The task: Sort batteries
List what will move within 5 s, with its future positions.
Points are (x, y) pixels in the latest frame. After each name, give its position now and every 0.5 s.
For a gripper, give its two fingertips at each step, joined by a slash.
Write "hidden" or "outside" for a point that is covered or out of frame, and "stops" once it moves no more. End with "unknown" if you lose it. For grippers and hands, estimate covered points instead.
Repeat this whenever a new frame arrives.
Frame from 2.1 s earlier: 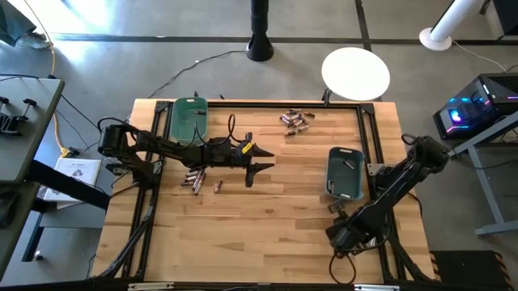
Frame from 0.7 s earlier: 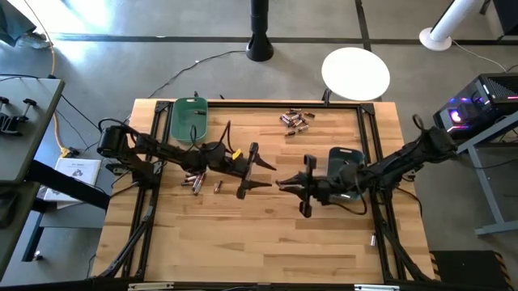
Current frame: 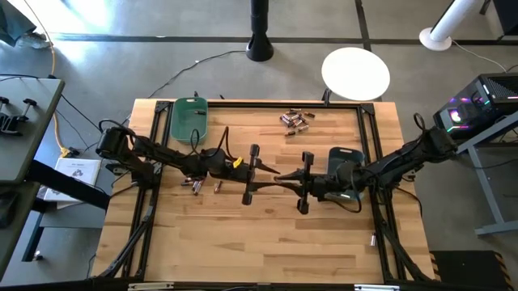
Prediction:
black and copper battery: (277, 179) (278, 177) (278, 176) (277, 173) (275, 169) hidden hidden hidden hidden (186, 120) (184, 118)
robot's left gripper: (280, 174)/(279, 183) (280, 175)/(280, 178) (280, 170)/(279, 181) (280, 174)/(280, 176) (276, 165)/(276, 167) (206, 110)/(208, 112) (186, 119)/(187, 120) (186, 124)/(187, 125) (187, 124)/(189, 127) (182, 112)/(188, 119) (195, 89)/(203, 96)
robot's right gripper: (277, 181)/(277, 180) (277, 179)/(277, 177) (277, 178)/(277, 176) (276, 173)/(276, 172) (278, 172)/(281, 159) (279, 185)/(279, 171) (279, 191)/(279, 177) (279, 191)/(279, 178) (279, 191)/(279, 178) (279, 191)/(279, 177) (283, 176)/(286, 164)

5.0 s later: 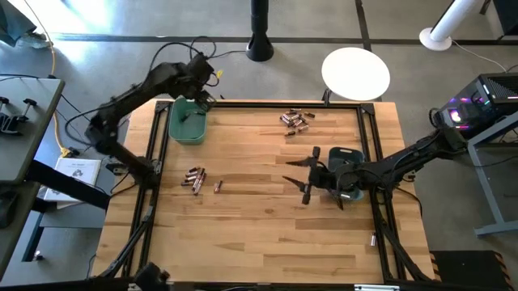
silver pink battery: (373, 240) (373, 240) (373, 240) (373, 240) hidden hidden hidden hidden (317, 249) (310, 244) (300, 240)
robot's left gripper: (195, 89)/(203, 96) (245, 123)/(250, 134) (252, 144)/(255, 156) stops
robot's right gripper: (283, 176)/(286, 164) (303, 208)/(302, 196) (344, 256)/(346, 244) (370, 248)/(372, 239) (378, 244)/(378, 243) (373, 245)/(373, 245) (346, 233)/(346, 233) (348, 236)/(354, 226) (342, 239)/(349, 232) (323, 246)/(320, 234) (303, 238)/(296, 231)

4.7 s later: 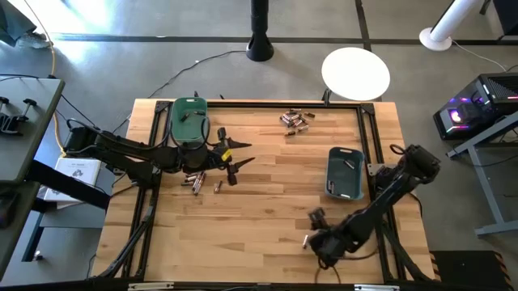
silver pink battery: (305, 241) (296, 239) (291, 238) hidden hidden hidden hidden hidden (337, 184) stops
robot's right gripper: (315, 239)/(311, 229) (301, 236)/(295, 231) (294, 232)/(293, 232) (304, 198)/(304, 197) (351, 178)/(351, 177) (348, 186)/(348, 185) (344, 183)/(346, 181) (341, 169)/(347, 164) (306, 141)/(311, 135) (286, 138)/(288, 132) (290, 137)/(291, 131)

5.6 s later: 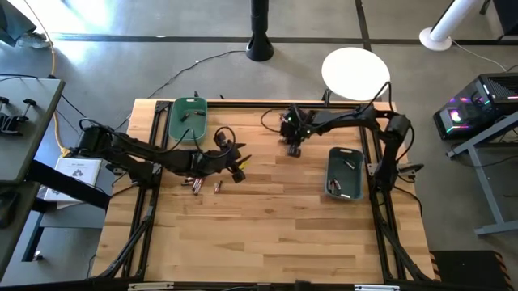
black and copper battery: hidden (246, 156) (236, 167) (236, 167) (236, 166) (238, 165) hidden hidden hidden hidden (198, 130)
robot's left gripper: (246, 145)/(251, 154) (235, 151)/(237, 161) (236, 159)/(235, 170) (237, 163)/(236, 174) (239, 162)/(239, 167) (245, 162)/(246, 165) (219, 122)/(221, 125) (195, 115)/(197, 117) (195, 125)/(196, 126) (194, 124)/(197, 126) (193, 114)/(198, 118)
robot's right gripper: (286, 144)/(286, 144) (248, 160)/(248, 159) (235, 167)/(235, 166) (235, 168)/(235, 167) (235, 168)/(235, 167) (240, 167)/(239, 158) (250, 189)/(249, 180) (248, 192)/(247, 183) (248, 192)/(247, 183) (248, 192)/(247, 183) (258, 181)/(258, 172)

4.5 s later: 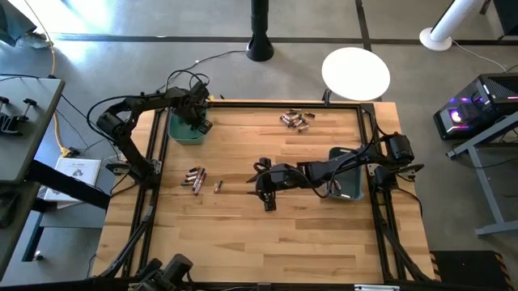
silver pink battery: (303, 129) (303, 129) hidden hidden hidden hidden hidden (287, 143) (313, 154) hidden hidden
robot's left gripper: (194, 124)/(197, 126) (193, 114)/(198, 118) (228, 105)/(233, 111) (255, 138)/(257, 145) (252, 143)/(255, 150) (253, 145)/(256, 151) (254, 148)/(257, 155) stops
robot's right gripper: (248, 192)/(247, 183) (258, 181)/(258, 172) (283, 169)/(286, 160) (285, 146)/(289, 139) (302, 137)/(303, 130) (304, 134)/(304, 127) (304, 139)/(304, 138) (290, 148)/(290, 147) (315, 158)/(315, 157) (349, 176)/(349, 175) (344, 179)/(344, 178)

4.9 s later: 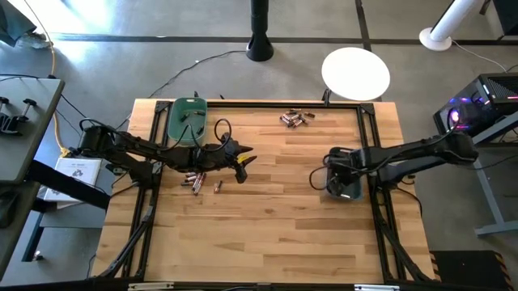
robot's right gripper: (343, 179)/(344, 178) (343, 178)/(345, 177) (341, 175)/(347, 169) (305, 150)/(309, 142) (296, 137)/(298, 129) (296, 131)/(297, 122) (300, 137)/(301, 130) (298, 144)/(299, 142) (294, 154)/(294, 153) (349, 167)/(350, 167) (352, 185)/(352, 184)

